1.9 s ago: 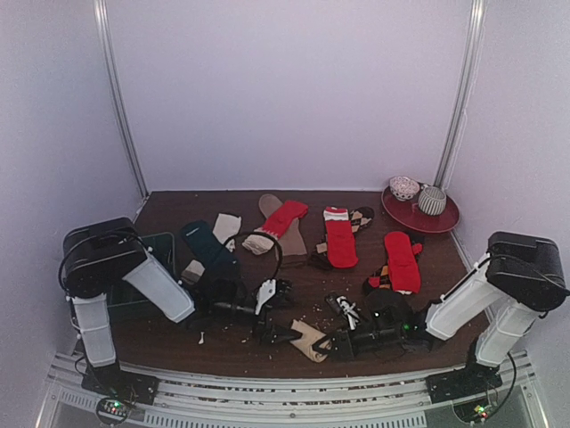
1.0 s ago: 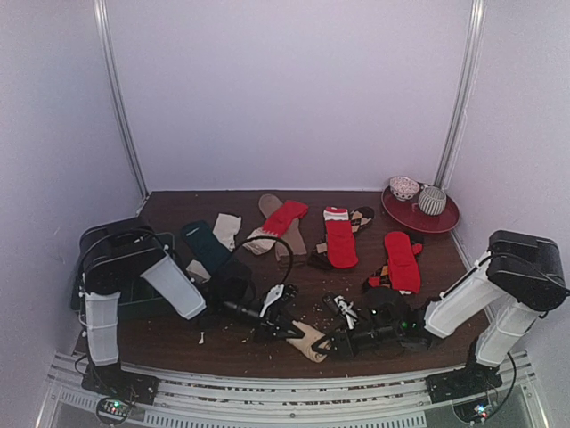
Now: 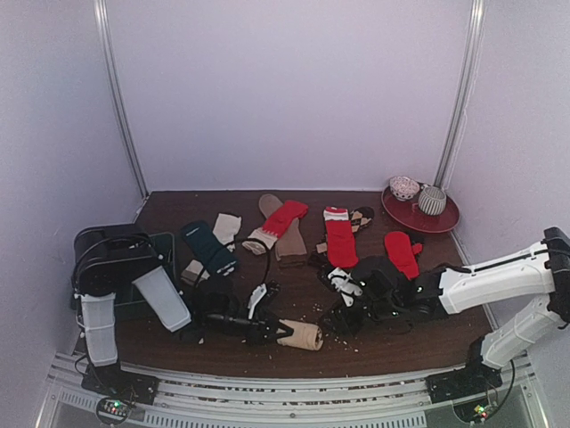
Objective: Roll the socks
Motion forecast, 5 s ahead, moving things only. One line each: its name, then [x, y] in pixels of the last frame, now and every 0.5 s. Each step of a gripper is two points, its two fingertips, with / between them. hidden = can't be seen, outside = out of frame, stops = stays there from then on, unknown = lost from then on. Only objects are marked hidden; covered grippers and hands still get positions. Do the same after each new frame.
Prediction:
left gripper: [292, 335]/[293, 331] [293, 334]/[294, 330] [295, 336]/[296, 332] [296, 342]/[297, 338] [292, 348]/[292, 344] [294, 346]/[295, 342] [291, 343]/[293, 340] stops
right gripper: [326, 331]/[320, 321] [304, 338]/[302, 332] [308, 340]/[308, 335] [311, 345]/[311, 340] [308, 347]/[308, 342] [304, 348]/[304, 342] [305, 347]/[303, 341] [315, 351]/[305, 335] [306, 360]/[293, 333] [301, 361]/[286, 333] [303, 362]/[285, 334]

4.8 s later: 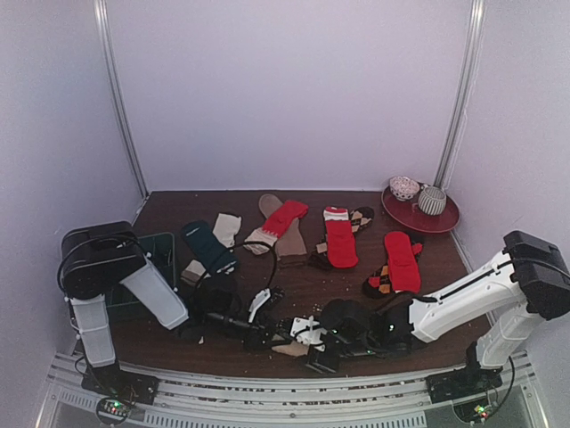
rolled beige sock: [293, 342] [293, 342] [293, 342] [291, 341] [289, 339] [287, 341] [283, 352] [275, 355] stops
left gripper: [289, 343]/[291, 339] [289, 343]/[291, 339] [289, 343]/[291, 339] [289, 343]/[291, 339] [287, 343]/[288, 339] [255, 339]/[265, 327] [239, 319]/[252, 310] [265, 346]/[267, 340] [270, 357]/[270, 352] [269, 364]/[270, 359] [269, 364]/[271, 361]
right gripper: [303, 362]/[285, 334] [304, 362]/[285, 334] [304, 362]/[285, 334] [300, 356]/[287, 335] [296, 354]/[292, 332] [294, 355]/[292, 332] [292, 363]/[283, 339] [285, 361]/[274, 342] stops

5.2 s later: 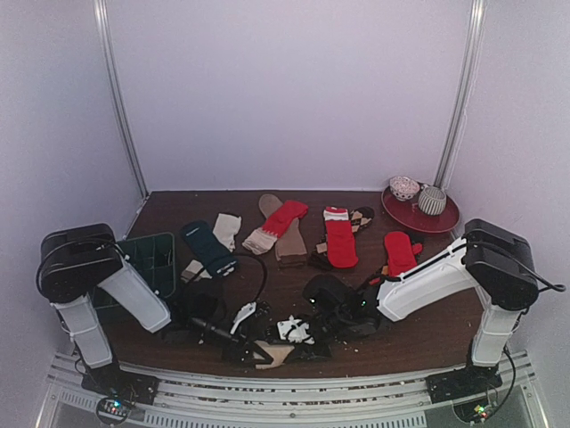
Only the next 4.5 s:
rolled beige sock: [273, 354] [273, 353] [282, 333] [259, 271] [188, 234] [149, 243] [143, 249] hidden hidden hidden
left gripper: [271, 363]/[273, 359] [271, 359]/[273, 355] [276, 340]/[279, 335] [253, 280]/[258, 275] [185, 244]/[190, 237] [148, 253]/[152, 244] [144, 255]/[148, 248] [147, 260]/[151, 254] [149, 266]/[155, 261] [150, 268]/[158, 265]
right gripper: [284, 361]/[272, 342] [284, 361]/[272, 342] [305, 337]/[299, 319] [318, 296]/[311, 292] [319, 300]/[314, 295] [318, 303]/[313, 299] [316, 305]/[312, 300] [316, 307]/[312, 302] stops

